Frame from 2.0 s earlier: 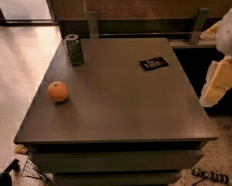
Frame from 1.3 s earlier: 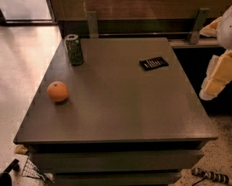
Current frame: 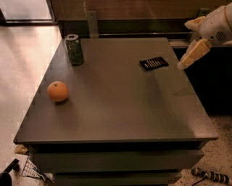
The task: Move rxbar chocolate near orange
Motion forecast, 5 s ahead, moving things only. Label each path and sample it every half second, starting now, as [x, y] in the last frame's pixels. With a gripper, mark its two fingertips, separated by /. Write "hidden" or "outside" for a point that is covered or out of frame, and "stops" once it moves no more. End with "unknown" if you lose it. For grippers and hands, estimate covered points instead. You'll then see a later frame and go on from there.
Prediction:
gripper with yellow fingers: [180, 67]/[186, 24] [170, 66]/[180, 28] [166, 65]/[177, 29] [164, 66]/[172, 34] [163, 67]/[169, 39] [161, 70]/[166, 42] [158, 73]/[162, 44] [153, 76]/[153, 50] [152, 75]/[150, 56] [151, 72]/[149, 58] [150, 70]/[149, 62]

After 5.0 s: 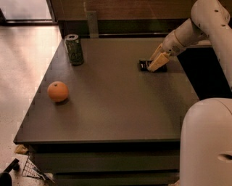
black rxbar chocolate bar: [153, 66] [153, 65] [151, 60] [146, 53] [138, 47] [130, 50] [122, 62] [117, 68] [109, 75] [101, 80] [96, 84]
gripper with yellow fingers: [150, 70]/[149, 62] [149, 68]/[149, 60] [148, 64]/[148, 56] [142, 57]/[142, 48] [134, 50]/[134, 41] [124, 53]/[125, 44] [116, 65]/[117, 56] [112, 71]/[113, 62] [104, 79]/[105, 69] [95, 85]/[97, 75] [90, 89]/[91, 77]

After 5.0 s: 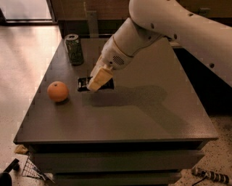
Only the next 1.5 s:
black rxbar chocolate bar: [96, 84] [96, 82] [99, 87] [103, 94]
gripper with yellow fingers: [90, 89]/[91, 77] [90, 87]/[91, 76] [90, 90]/[93, 67] [90, 94]/[95, 61]

